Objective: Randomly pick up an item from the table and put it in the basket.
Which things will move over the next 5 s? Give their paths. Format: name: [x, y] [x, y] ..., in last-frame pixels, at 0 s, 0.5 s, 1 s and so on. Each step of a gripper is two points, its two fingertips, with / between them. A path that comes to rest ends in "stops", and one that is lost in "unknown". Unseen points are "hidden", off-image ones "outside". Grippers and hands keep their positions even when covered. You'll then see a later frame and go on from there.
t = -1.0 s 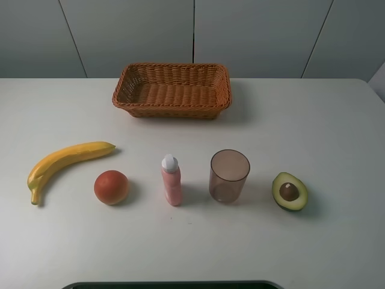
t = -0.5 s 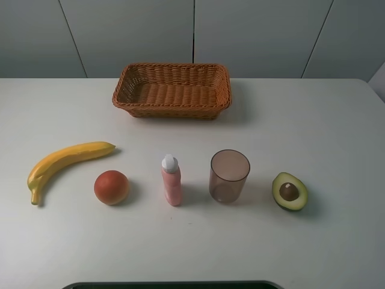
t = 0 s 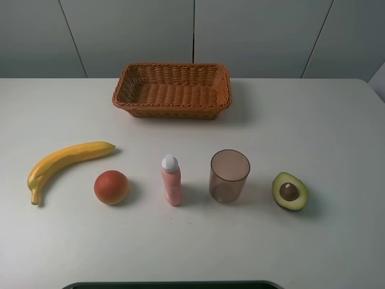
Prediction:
halved avocado: [290, 191] [290, 191] [290, 191] [290, 191] [290, 191] [290, 191] [290, 191] [290, 191] [288, 175] [285, 158] [271, 74]
black robot gripper: outside outside outside outside outside [291, 117]/[344, 107] [266, 177]/[312, 167] [264, 203]/[307, 195] [264, 186]/[303, 179] [265, 167]/[299, 161] [251, 80]/[284, 76]

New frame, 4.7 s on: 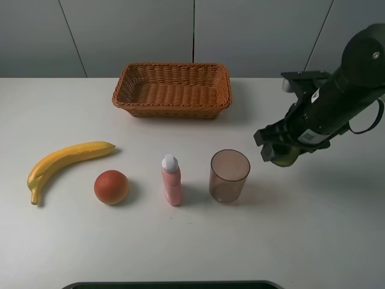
halved avocado: [284, 151] [261, 14] [192, 57] [186, 74] [181, 89] [186, 86] stops
black robot gripper: [265, 159]/[297, 154] [240, 18]/[274, 16] [179, 61]/[203, 60] [176, 74]/[203, 69] [174, 79]/[205, 71] outside outside outside outside outside outside

